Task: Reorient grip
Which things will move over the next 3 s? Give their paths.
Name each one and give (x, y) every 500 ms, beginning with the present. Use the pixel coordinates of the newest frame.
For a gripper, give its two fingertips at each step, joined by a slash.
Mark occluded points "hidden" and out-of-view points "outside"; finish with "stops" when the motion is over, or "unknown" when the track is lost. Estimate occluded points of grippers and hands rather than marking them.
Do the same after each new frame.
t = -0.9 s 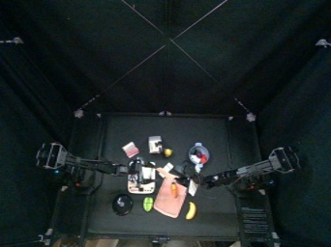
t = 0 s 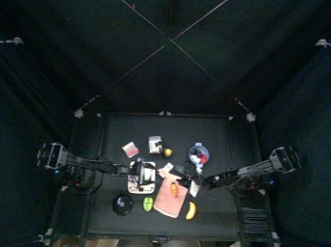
pale toy knife: (170, 176) (170, 179) (169, 182) stops
robot's left gripper: (158, 170)/(157, 183) (159, 168)/(157, 181) (159, 173)/(156, 185) (159, 172)/(156, 185) (161, 176)/(157, 188) (162, 175)/(161, 185) (162, 180)/(160, 187)

